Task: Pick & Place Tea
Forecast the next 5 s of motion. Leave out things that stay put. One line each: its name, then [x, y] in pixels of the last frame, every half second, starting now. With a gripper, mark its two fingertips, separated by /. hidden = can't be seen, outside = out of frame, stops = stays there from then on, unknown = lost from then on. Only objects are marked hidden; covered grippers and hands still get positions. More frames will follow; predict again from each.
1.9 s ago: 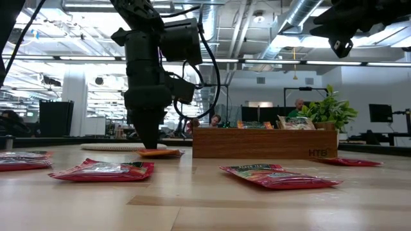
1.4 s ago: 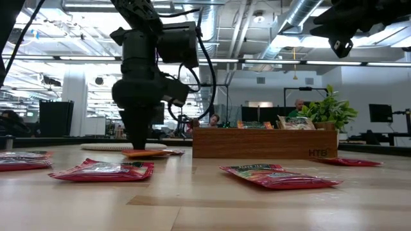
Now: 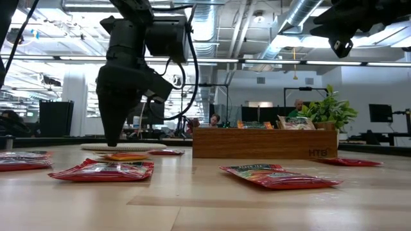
orange tea packet: [123, 156] [121, 155] [122, 154] [123, 153] [136, 138] [170, 99] [204, 60] [239, 53] [255, 54] [256, 57] [258, 59]
robot's left gripper: [110, 147]/[111, 147] [106, 157]/[109, 158] [110, 161]/[113, 161] [116, 162]/[116, 162] [121, 144]/[121, 144] [145, 89]/[145, 89] [193, 43]/[193, 43] [232, 42]/[232, 42] [240, 41]/[240, 41] [243, 40]/[243, 40] [245, 47]/[245, 47]
robot's right gripper: [313, 23]/[310, 32] [313, 23]/[310, 32] [313, 23]/[310, 32] [313, 23]/[310, 32] [313, 23]/[310, 32] [309, 29]/[307, 38] [279, 37]/[279, 45] [264, 27]/[263, 43] [257, 32]/[256, 46] [251, 37]/[250, 51] [250, 38]/[249, 49]

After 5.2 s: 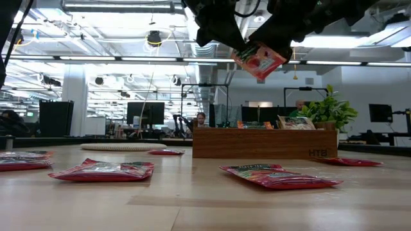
orange tea packet: [259, 60] [254, 66] [255, 70] [257, 73] [258, 77] [263, 97] [249, 116] [250, 111] [251, 107] [254, 110] [254, 114]
robot's left gripper: [246, 47]/[246, 47] [246, 47]/[246, 47] [244, 50]/[244, 50] [218, 63]/[221, 63] [169, 88]/[171, 90] [155, 77]/[158, 77] [150, 51]/[153, 48] stops
robot's right gripper: [250, 40]/[249, 48] [250, 50]/[250, 50] [250, 51]/[250, 51] [250, 52]/[250, 52] [254, 61]/[254, 61] [260, 77]/[260, 77] [246, 99]/[246, 99] [245, 88]/[245, 88] [251, 89]/[251, 89] [252, 88]/[252, 88] [253, 98]/[253, 98]

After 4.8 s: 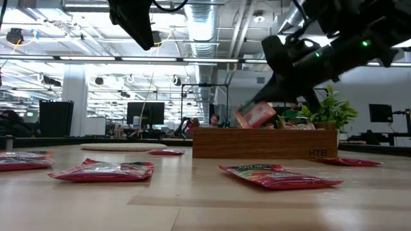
orange tea packet: [255, 115] [253, 114] [252, 116] [255, 123] [258, 127] [258, 128] [259, 129] [259, 131] stops
robot's right gripper: [253, 97]/[253, 97] [253, 100]/[253, 100] [253, 102]/[253, 102] [250, 100]/[255, 104] [249, 86]/[255, 92] [256, 105]/[257, 105] [258, 110]/[258, 110] [257, 132]/[257, 132] [260, 133]/[260, 133] [260, 96]/[260, 97] [297, 62]/[297, 62]

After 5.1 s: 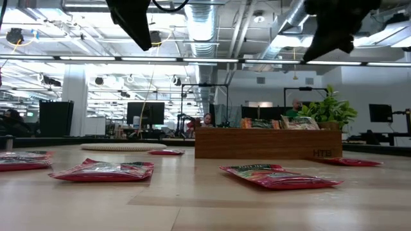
orange tea packet: [23, 155] [23, 155] [23, 155] [23, 155] [21, 155] [20, 150] [31, 130] [123, 67] [210, 42] [248, 43] [246, 47]
robot's left gripper: [148, 51]/[150, 48] [90, 103]/[87, 103] [39, 132]/[28, 130] [40, 140]/[28, 139] [24, 158]/[10, 159] [18, 160]/[17, 160] [33, 137]/[33, 137] [132, 68]/[132, 68] [210, 40]/[210, 40] [245, 38]/[245, 38] [242, 42]/[242, 42]
robot's right gripper: [304, 61]/[304, 61] [322, 66]/[322, 66] [329, 52]/[329, 52] [332, 48]/[332, 48] [332, 48]/[332, 48] [332, 48]/[332, 48] [332, 48]/[332, 48] [324, 31]/[324, 31] [296, 25]/[296, 28] [268, 31]/[269, 44] [249, 30]/[250, 44]

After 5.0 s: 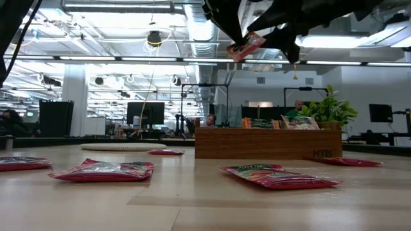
orange tea packet: [246, 47] [247, 51] [247, 54] [248, 56] [259, 73] [268, 89] [262, 100] [256, 111] [258, 121] [260, 127] [261, 127]
robot's left gripper: [242, 42]/[242, 42] [242, 43]/[242, 43] [243, 43]/[243, 43] [235, 46]/[237, 46] [185, 59]/[186, 62] [169, 69]/[170, 71] [122, 80]/[124, 80] [122, 77]/[124, 77] [124, 77]/[126, 76] stops
robot's right gripper: [249, 30]/[250, 44] [244, 37]/[246, 44] [246, 43]/[246, 43] [246, 45]/[246, 45] [256, 61]/[256, 61] [266, 75]/[266, 75] [256, 94]/[256, 94] [253, 100]/[253, 100] [253, 101]/[253, 102] [252, 97]/[254, 101] [301, 70]/[300, 76]

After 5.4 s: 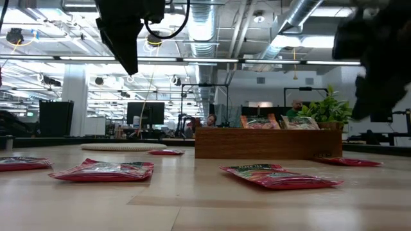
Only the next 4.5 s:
red tea packet: [347, 162] [354, 164] [379, 167] [379, 167] [379, 167] [382, 167] [387, 167] [397, 166] [407, 159] [354, 81]
robot's left gripper: [133, 75]/[136, 74] [134, 75]/[137, 73] [135, 75]/[138, 73] [136, 73]/[138, 71] [137, 71]/[138, 68] [142, 69]/[143, 66] [141, 70]/[143, 66] [142, 69]/[143, 66] [142, 69]/[143, 66] [152, 66]/[151, 62]
robot's right gripper: [353, 111]/[351, 116] [349, 162]/[351, 164] [396, 120]/[395, 127] [404, 132]/outside [368, 139]/[391, 151] [378, 165]/[398, 171] [404, 178]/outside outside outside [361, 92]/[361, 92]

